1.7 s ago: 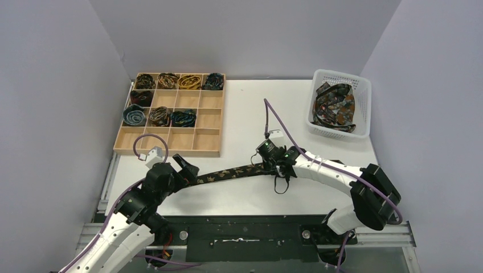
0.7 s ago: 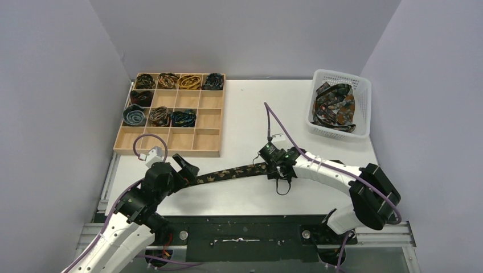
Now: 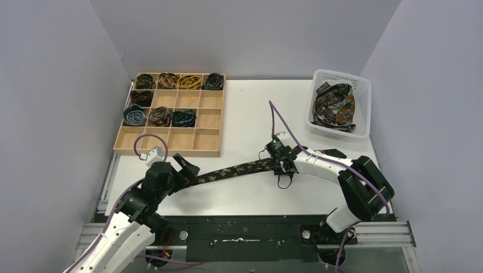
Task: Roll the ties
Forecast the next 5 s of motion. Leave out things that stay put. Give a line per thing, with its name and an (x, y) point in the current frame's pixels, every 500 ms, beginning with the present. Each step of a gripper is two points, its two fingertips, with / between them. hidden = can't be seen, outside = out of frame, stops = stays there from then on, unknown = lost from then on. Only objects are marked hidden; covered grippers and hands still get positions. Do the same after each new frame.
dark floral tie: (269, 164) (271, 162) (273, 160) (274, 160) (275, 160) (275, 160) (275, 160) (275, 160) (274, 161) (273, 161) (280, 165)
left gripper: (199, 170)/(190, 183) (203, 170)/(193, 183) (204, 170)/(194, 183) (203, 170)/(193, 183) (203, 170)/(193, 183) (204, 170)/(193, 183) (203, 171)/(192, 184) (201, 172)/(188, 185) (196, 173)/(186, 186) (190, 173)/(183, 186) (194, 174)/(187, 185)
right gripper: (274, 164)/(275, 173) (294, 156)/(301, 166) (308, 150)/(320, 160) (316, 149)/(328, 158) (320, 148)/(333, 158) (323, 148)/(334, 158) (320, 145)/(330, 153) (308, 138)/(320, 145) (280, 143)/(291, 152) (250, 154)/(259, 164) (262, 157)/(273, 160)

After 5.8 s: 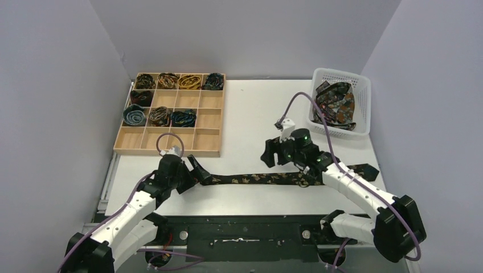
left gripper: (211, 177)/(201, 183) (211, 178)/(203, 184) (208, 179)/(203, 183) (206, 180)/(202, 184) (205, 180)/(202, 184) (205, 178)/(199, 184) (206, 178)/(198, 185) (205, 180)/(198, 186) (202, 181)/(198, 185) (198, 182)/(196, 185) (198, 182)/(195, 185)
right gripper: (263, 158)/(271, 167) (252, 168)/(261, 180) (236, 190)/(248, 202) (222, 187)/(236, 199) (212, 180)/(226, 190) (214, 178)/(225, 185) (216, 178)/(225, 184) (216, 178)/(225, 184) (216, 178)/(224, 184) (225, 176)/(234, 184) (237, 173)/(247, 185)

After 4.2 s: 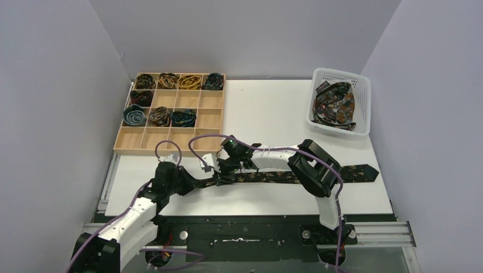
left gripper: (198, 182)/(196, 185) (198, 182)/(196, 185) (197, 181)/(195, 184) (196, 180)/(194, 184) (196, 179)/(194, 183) (196, 178)/(193, 182) (195, 177)/(193, 181) (195, 177)/(193, 181) (197, 177)/(195, 180) (204, 170)/(202, 174) (213, 169)/(210, 174)
right gripper: (216, 178)/(224, 184) (231, 175)/(241, 185) (233, 173)/(244, 184) (223, 173)/(235, 182) (225, 168)/(238, 176) (233, 162)/(245, 170) (230, 164)/(241, 171) (217, 174)/(227, 178) stops

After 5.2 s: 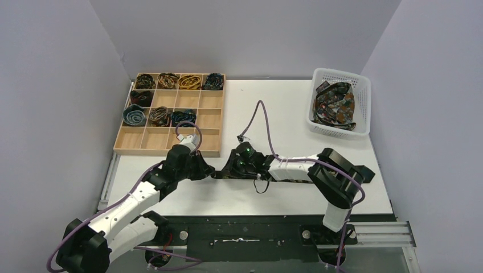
left gripper: (215, 170)/(212, 174) (215, 170)/(212, 174) (216, 169)/(213, 174) (222, 168)/(220, 174) (229, 169)/(227, 175) (233, 170)/(230, 176) (239, 167)/(233, 173) (231, 154)/(221, 163) (205, 162)/(192, 172) (202, 163)/(189, 174) (198, 165)/(186, 176)
right gripper: (223, 172)/(228, 177) (228, 172)/(232, 177) (232, 172)/(236, 178) (234, 172)/(238, 177) (243, 169)/(248, 175) (252, 166)/(258, 173) (252, 165)/(258, 172) (243, 159)/(252, 167) (222, 172)/(235, 184) (217, 174)/(231, 184) (213, 175)/(227, 184)

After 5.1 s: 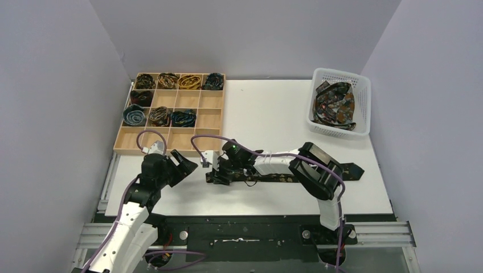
left gripper: (197, 165)/(185, 176) (202, 169)/(189, 179) (207, 173)/(196, 183) (209, 174)/(198, 183) (211, 175)/(201, 183) (214, 176)/(206, 182) (214, 176)/(208, 180) (212, 171)/(208, 176) (208, 165)/(205, 170) (222, 162)/(217, 168) (242, 163)/(236, 169)
right gripper: (212, 176)/(226, 185) (213, 174)/(226, 186) (225, 173)/(232, 179) (228, 173)/(235, 179) (230, 173)/(236, 179) (230, 173)/(236, 179) (229, 172)/(235, 178) (227, 171)/(235, 177) (236, 160)/(247, 165) (249, 159)/(259, 164) (262, 158)/(271, 164)

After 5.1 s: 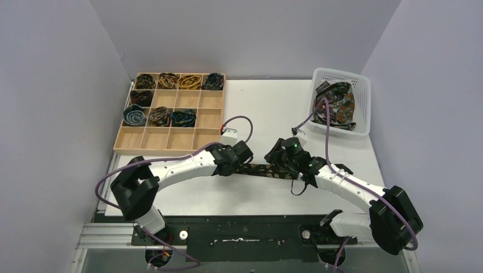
dark floral tie: (295, 173) (298, 173) (294, 172) (287, 172) (287, 172) (287, 172) (283, 173) (277, 175) stops
left gripper: (246, 164)/(240, 170) (255, 164)/(248, 170) (249, 159)/(242, 166) (230, 152)/(222, 162) (205, 163)/(192, 172) (206, 167)/(192, 176) (203, 169)/(190, 179) (199, 171)/(187, 181) (202, 171)/(189, 181) stops
right gripper: (265, 158)/(273, 164) (269, 157)/(277, 165) (266, 158)/(276, 165) (250, 158)/(260, 165) (231, 160)/(238, 170) (225, 166)/(235, 176) (218, 175)/(230, 185) (209, 185)/(223, 194) (219, 181)/(230, 191) (233, 167)/(243, 177) (230, 170)/(240, 176)

